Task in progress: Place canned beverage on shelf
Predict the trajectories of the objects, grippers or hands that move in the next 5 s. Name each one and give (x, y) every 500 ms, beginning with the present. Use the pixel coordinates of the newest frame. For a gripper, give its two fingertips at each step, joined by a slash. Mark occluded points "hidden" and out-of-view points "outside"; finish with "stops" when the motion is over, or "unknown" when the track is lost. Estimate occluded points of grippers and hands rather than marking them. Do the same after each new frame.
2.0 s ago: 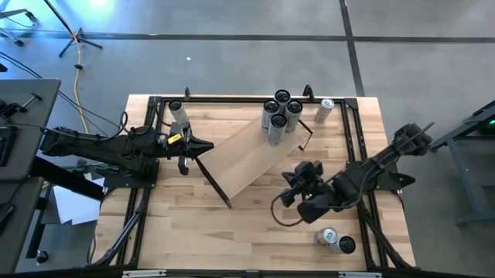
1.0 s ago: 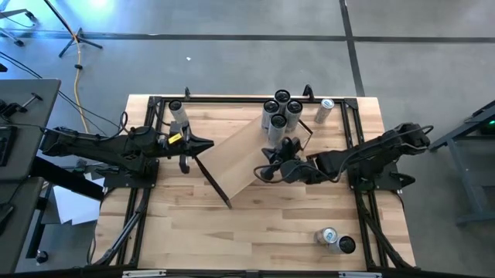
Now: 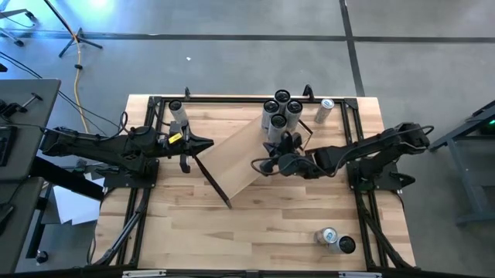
robot's left gripper: (214, 142)/(214, 142) (213, 140)/(213, 140) (213, 140)/(213, 140) (213, 140)/(213, 140) (213, 140)/(213, 140) (213, 140)/(213, 140) (213, 140)/(213, 140) (213, 139)/(213, 139) (211, 136)/(211, 136) (208, 127)/(208, 127) (208, 125)/(208, 126)
robot's right gripper: (264, 144)/(264, 144) (266, 140)/(266, 140) (268, 138)/(268, 138) (270, 135)/(270, 135) (271, 132)/(271, 132) (271, 132)/(271, 132) (271, 131)/(271, 131) (264, 142)/(264, 142) (268, 157)/(268, 157) (298, 131)/(298, 131) (289, 133)/(289, 133)

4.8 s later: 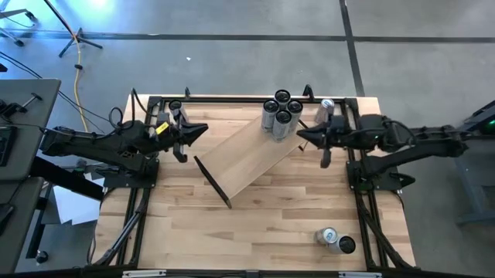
robot's left gripper: (208, 125)/(208, 126) (208, 126)/(208, 127) (208, 125)/(209, 128) (207, 119)/(210, 131) (198, 98)/(207, 108) (169, 90)/(184, 95) (167, 99)/(181, 103) (166, 103)/(180, 104) (166, 103)/(180, 105) (168, 106)/(182, 107) (168, 107)/(182, 108)
robot's right gripper: (297, 132)/(297, 132) (288, 130)/(288, 130) (289, 126)/(291, 119) (286, 126)/(292, 111) (285, 128)/(292, 112) (283, 129)/(290, 115) (281, 132)/(287, 121) (278, 135)/(285, 124) stops

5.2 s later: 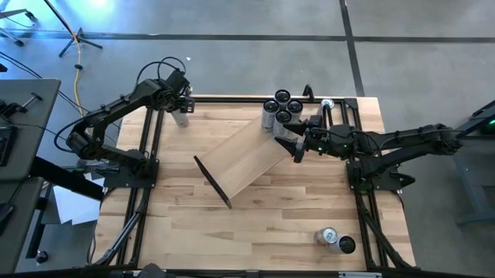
tall silver can with black top: (179, 114) (180, 113) (180, 112) (180, 112) (180, 112) (180, 111) (182, 106) (187, 101) (195, 104) (202, 114) (208, 122)
robot's left gripper: (168, 107)/(182, 108) (167, 113)/(181, 114) (171, 107)/(184, 107) (171, 107)/(184, 107) (172, 107)/(183, 107) (172, 107)/(183, 107) (172, 105)/(182, 107) (174, 92)/(184, 92) (181, 100)/(186, 102) (188, 105)/(190, 108) (196, 117)/(195, 124)

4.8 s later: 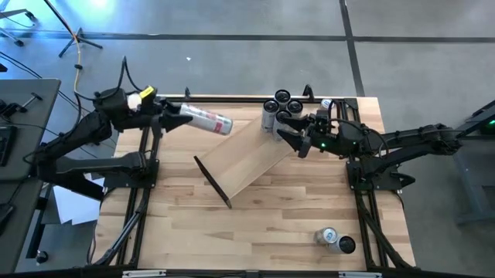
tall silver can with black top: (206, 120) (210, 127) (215, 133) (220, 138) (226, 141) (231, 143) (235, 146) (238, 149) (237, 153) (228, 155) (222, 156)
robot's left gripper: (192, 110)/(192, 115) (202, 127)/(200, 134) (204, 127)/(202, 135) (211, 124)/(208, 134) (224, 126)/(223, 140) (220, 127)/(219, 140) (220, 126)/(219, 139) (231, 134)/(231, 146) (229, 141)/(230, 153) (226, 143)/(227, 155) (220, 144)/(221, 156)

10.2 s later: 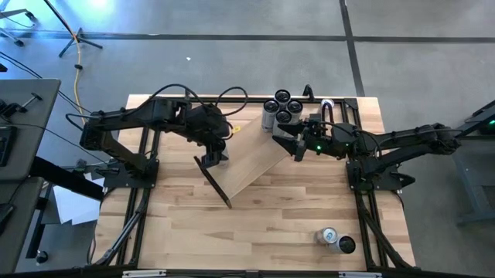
robot's left gripper: (225, 135)/(227, 157) (225, 125)/(229, 147) (197, 129)/(210, 143) (200, 133)/(216, 143) (207, 140)/(224, 153) (209, 138)/(225, 152) (210, 142)/(225, 156) (213, 146)/(228, 160) (213, 147)/(229, 161) (214, 149)/(227, 160) (216, 150)/(226, 158)

